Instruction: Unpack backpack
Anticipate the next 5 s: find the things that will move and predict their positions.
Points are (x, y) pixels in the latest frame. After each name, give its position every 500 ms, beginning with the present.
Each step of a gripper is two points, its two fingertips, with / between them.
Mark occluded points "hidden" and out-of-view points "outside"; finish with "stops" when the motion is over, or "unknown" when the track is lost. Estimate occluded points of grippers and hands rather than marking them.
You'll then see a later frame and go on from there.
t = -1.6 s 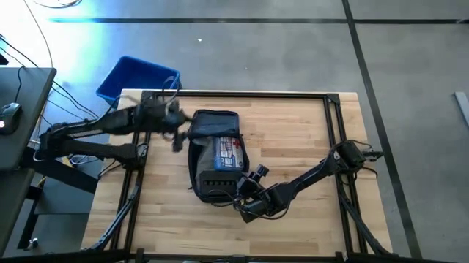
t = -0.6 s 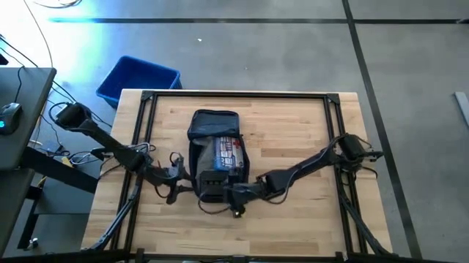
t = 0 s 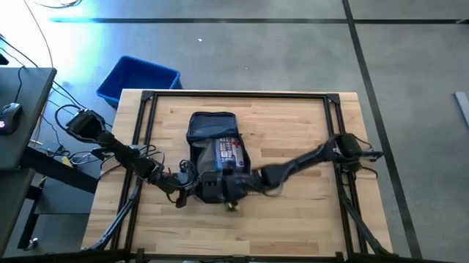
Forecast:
dark blue backpack: (218, 159) (225, 152) (231, 147) (234, 148) (237, 150) (237, 150) (239, 158) stops
black rectangular box: (221, 183) (217, 173) (213, 165) (213, 165) (213, 164) (213, 164) (208, 171) (209, 173) (208, 171) (209, 169) (212, 165)
blue first aid kit: (229, 155) (234, 153) (239, 152) (242, 154) (245, 155) (243, 156) (237, 166) (239, 168) (237, 166) stops
translucent plastic bag: (213, 162) (217, 157) (221, 152) (223, 154) (224, 156) (224, 156) hidden hidden hidden hidden hidden
robot's left gripper: (201, 185)/(201, 192) (196, 172)/(197, 179) (184, 154)/(187, 161) (195, 160)/(196, 167) (198, 161)/(199, 168) (197, 160)/(199, 167) (193, 159)/(195, 165) (193, 164)/(195, 169) (194, 163)/(194, 164) (195, 162)/(195, 163) (191, 167)/(191, 168)
robot's right gripper: (213, 193)/(213, 179) (207, 175)/(206, 163) (211, 162)/(213, 151) (212, 148)/(217, 138) (214, 158)/(218, 150) (209, 162)/(213, 154) (209, 163)/(212, 156) (211, 161)/(216, 154) (208, 163)/(212, 156) (203, 165)/(206, 159) (203, 161)/(206, 158)

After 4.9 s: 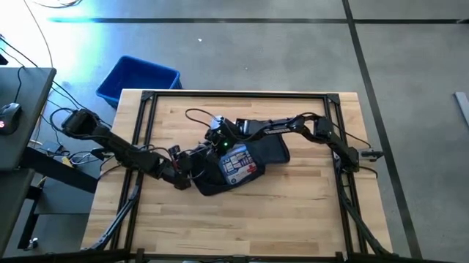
dark blue backpack: (239, 158) (234, 154) (230, 150) (230, 150) (230, 150) (230, 150) (227, 153) stops
black rectangular box: (209, 169) (224, 152) (238, 135) (272, 151) (306, 167) stops
blue first aid kit: (237, 165) (236, 160) stops
robot's left gripper: (193, 166)/(193, 167) (191, 172)/(191, 173) (191, 173)/(191, 174) (191, 173)/(191, 174) (192, 174)/(192, 175) (192, 174)/(192, 175) (191, 184)/(192, 185) (191, 186)/(191, 187) (183, 188)/(183, 189) (199, 179)/(199, 180) (216, 167)/(216, 168)
robot's right gripper: (203, 163)/(206, 160) (203, 145)/(205, 139) (232, 144)/(233, 136) (280, 167)/(280, 159) (299, 172)/(298, 165) (300, 172)/(298, 161) (303, 172)/(304, 159) (278, 169)/(280, 156) (274, 164)/(277, 155) (236, 162)/(239, 158) (244, 142)/(247, 139)

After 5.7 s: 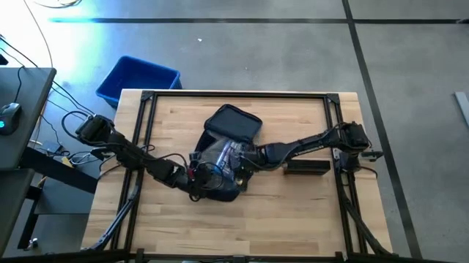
dark blue backpack: (226, 154) (225, 154) (225, 154) (222, 162) (221, 161) (225, 154) (229, 144) (231, 140) (230, 136) (220, 141) (218, 141)
blue first aid kit: (233, 159) (232, 158) (234, 159) (235, 161) (233, 158) (238, 151) (242, 142) (244, 137) (244, 130) (233, 131) (237, 133)
translucent plastic bag: (215, 162) (213, 161) (215, 161) (219, 169) (221, 169) (223, 161) (224, 151) (225, 147) (225, 142) (220, 145) (219, 146)
robot's left gripper: (214, 171)/(214, 172) (223, 189)/(223, 190) (215, 156)/(215, 156) (222, 174)/(222, 174) (228, 182)/(228, 182) (225, 173)/(225, 173) (232, 159)/(232, 159) (232, 159)/(232, 159) (227, 165)/(227, 165) (225, 173)/(225, 173) (224, 168)/(224, 168)
robot's right gripper: (229, 174)/(230, 170) (229, 180)/(232, 168) (224, 178)/(228, 165) (227, 180)/(230, 167) (233, 181)/(234, 169) (236, 169)/(238, 157) (237, 163)/(240, 152) (239, 157)/(243, 146) (241, 140)/(247, 130) (240, 133)/(244, 128) (246, 141)/(249, 135)

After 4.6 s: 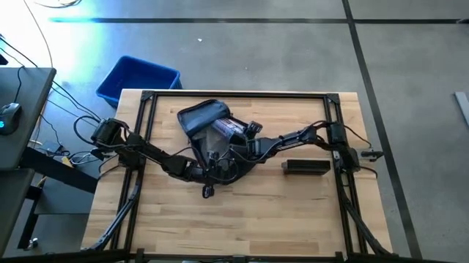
dark blue backpack: (218, 142) (218, 141) (218, 141) (218, 141) (217, 141) (216, 140) (216, 141) (216, 141) (219, 138) (222, 129) (223, 130)
blue first aid kit: (231, 131) (238, 134) (259, 130) (280, 126) (292, 123) stops
translucent plastic bag: (219, 146) (219, 145) (219, 145) (219, 145) (219, 145) (218, 145) (218, 147) (216, 145) (219, 140) (222, 131) (223, 131)
robot's left gripper: (225, 172)/(225, 172) (224, 168)/(224, 168) (224, 168)/(224, 168) (224, 168)/(224, 168) (224, 168)/(224, 168) (225, 170)/(225, 170) (208, 187)/(208, 187) (201, 185)/(201, 185) (201, 180)/(201, 180) (202, 181)/(202, 181) (203, 177)/(203, 177)
robot's right gripper: (240, 135)/(243, 130) (252, 140)/(256, 134) (297, 132)/(302, 128) (304, 132)/(307, 127) (293, 141)/(301, 129) (280, 133)/(285, 122) (230, 165)/(233, 152) (212, 174)/(213, 162) (214, 168)/(216, 158) (216, 153)/(216, 153) (214, 161)/(214, 160)

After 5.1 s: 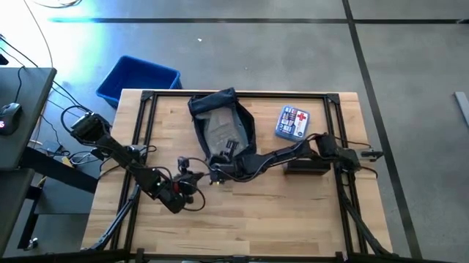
dark blue backpack: (223, 130) (221, 137) (222, 138) (222, 140) (223, 140) (223, 139) (223, 136) (221, 126) (219, 125) (217, 127) (215, 129)
translucent plastic bag: (224, 131) (222, 142) (223, 143) (223, 144) (224, 144) (224, 143) (223, 140) (222, 130) (220, 130) (216, 131) (213, 131)
robot's left gripper: (204, 173)/(204, 173) (210, 179)/(210, 181) (210, 192)/(207, 196) (213, 183)/(212, 186) (212, 180)/(212, 183) (212, 179)/(211, 182) (212, 180)/(211, 183) (212, 180)/(211, 183) (202, 173)/(202, 176) (200, 170)/(200, 173) (203, 176)/(202, 179)
robot's right gripper: (216, 155)/(216, 155) (214, 179)/(214, 179) (215, 183)/(215, 183) (218, 186)/(218, 185) (221, 182)/(220, 175) (221, 177)/(220, 170) (221, 177)/(220, 169) (218, 159)/(219, 156) (217, 156)/(217, 156) (217, 153)/(217, 153) (216, 137)/(216, 137)

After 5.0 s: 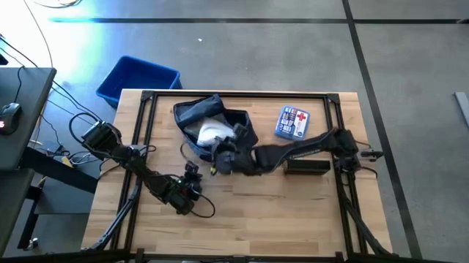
dark blue backpack: (215, 129) (213, 130) (213, 132) (212, 132) (210, 132) (212, 142) (214, 140) stops
translucent plastic bag: (213, 131) (213, 131) (212, 134) (210, 135) (207, 134) (203, 137) (208, 144) (212, 148) (212, 147) (210, 140) (205, 133)
robot's left gripper: (203, 176)/(202, 179) (208, 187)/(208, 190) (209, 178)/(209, 182) (211, 170)/(210, 173) (210, 180)/(210, 180) stops
robot's right gripper: (216, 137)/(216, 137) (220, 151)/(220, 151) (217, 153)/(217, 153) (215, 154)/(215, 154) (206, 138)/(206, 138) (201, 130)/(201, 130) (214, 144)/(214, 144) (229, 175)/(229, 175) (219, 176)/(222, 163) (218, 150)/(218, 150) (213, 122)/(213, 122)

